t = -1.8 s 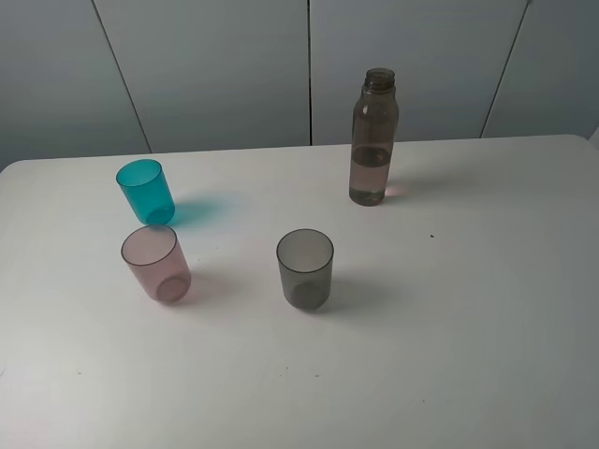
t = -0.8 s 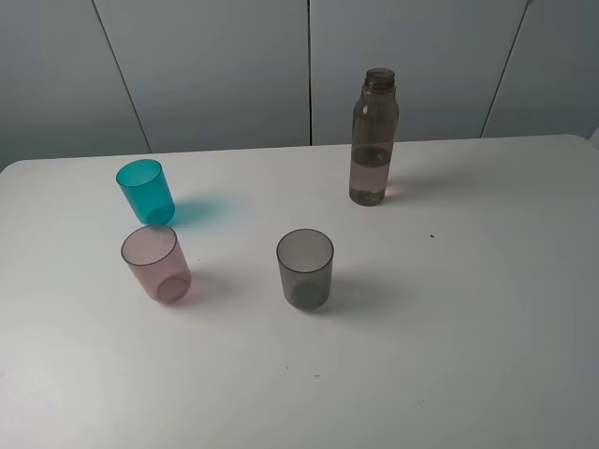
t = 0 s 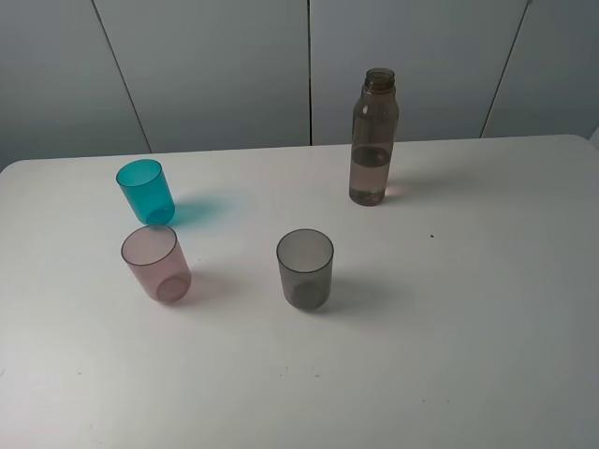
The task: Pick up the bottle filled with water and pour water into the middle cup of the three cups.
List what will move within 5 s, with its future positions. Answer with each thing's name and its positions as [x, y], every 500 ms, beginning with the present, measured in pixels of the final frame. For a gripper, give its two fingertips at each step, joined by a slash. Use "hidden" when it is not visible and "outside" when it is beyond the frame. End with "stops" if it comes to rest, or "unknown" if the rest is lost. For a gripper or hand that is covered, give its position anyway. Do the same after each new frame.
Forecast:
black robot gripper: outside outside outside outside [432, 137]/[453, 122] [386, 167]/[412, 153] [364, 176]/[401, 162] [348, 178]/[393, 162] [339, 172]/[388, 156] [338, 165]/[389, 152] [342, 160]/[393, 151]

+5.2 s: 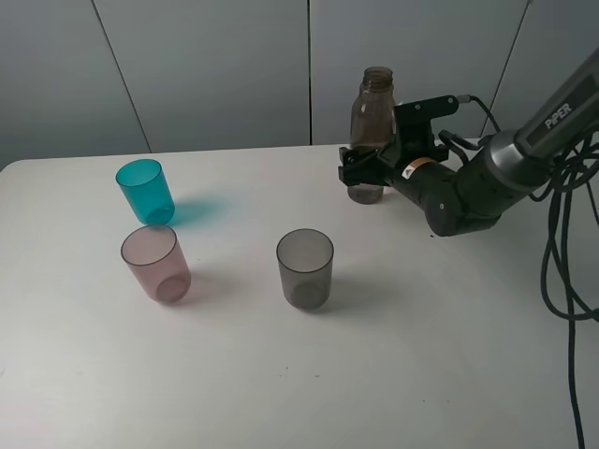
brown translucent bottle: [372, 137] [372, 137] [372, 137] [372, 137] [371, 137] [364, 139] [340, 127] [290, 109] [244, 109] [214, 118] [205, 135]
black robot gripper: [340, 153]/[392, 146] [335, 152]/[388, 145] [334, 145]/[387, 139] [333, 143]/[386, 136] [338, 142]/[384, 135] [334, 145]/[375, 136] [309, 137]/[351, 125] [258, 125]/[300, 107] [217, 130]/[255, 103] [196, 143]/[227, 108] [191, 161]/[213, 120]

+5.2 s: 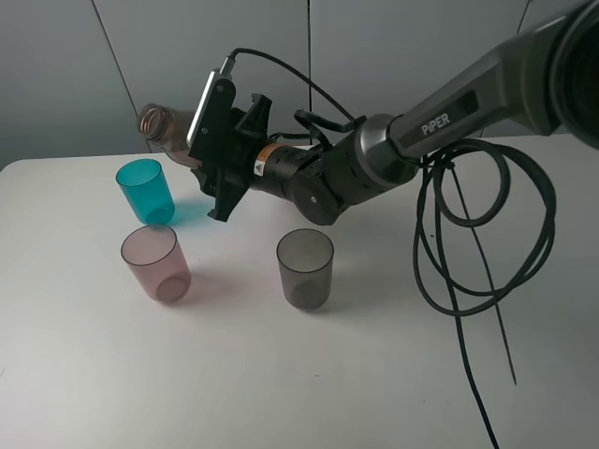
brown translucent bottle: [209, 145] [211, 163] [208, 163] [201, 161] [195, 163] [195, 163] [196, 161] [201, 159] [208, 156] [210, 152] [210, 146]
black robot gripper: [195, 171]/[212, 129] [204, 184]/[207, 139] [208, 184]/[198, 140] [204, 182]/[190, 138] [201, 185]/[183, 141] [202, 184]/[182, 141] [206, 181]/[182, 139] [211, 178]/[184, 138] [219, 174]/[189, 136] [222, 170]/[189, 134] [223, 163]/[187, 130]

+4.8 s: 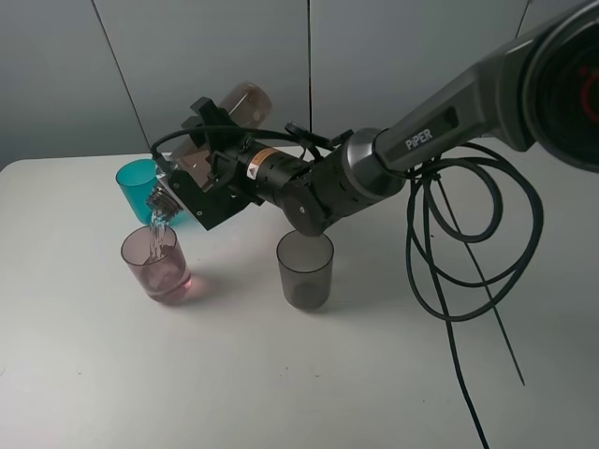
brown translucent bottle: [211, 149] [208, 141] [206, 132] [200, 132] [191, 139] [194, 138] [272, 106] [361, 87] [410, 103] [412, 131] [411, 145]
black robot gripper: [224, 166]/[188, 132] [222, 158]/[184, 127] [220, 150]/[180, 122] [215, 149]/[174, 124] [207, 156]/[166, 130] [202, 160]/[179, 116] [258, 131]/[276, 93] [331, 107]/[377, 87] [374, 117]/[424, 105] [378, 141]/[425, 127] [377, 152]/[424, 140]

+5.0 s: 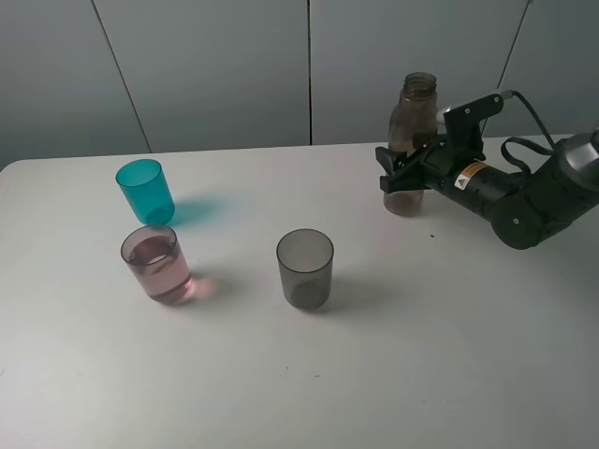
black robot gripper: [377, 152]/[424, 140] [372, 159]/[428, 142] [377, 166]/[433, 146] [462, 92]/[504, 75] [527, 36]/[558, 21] outside outside outside outside outside outside

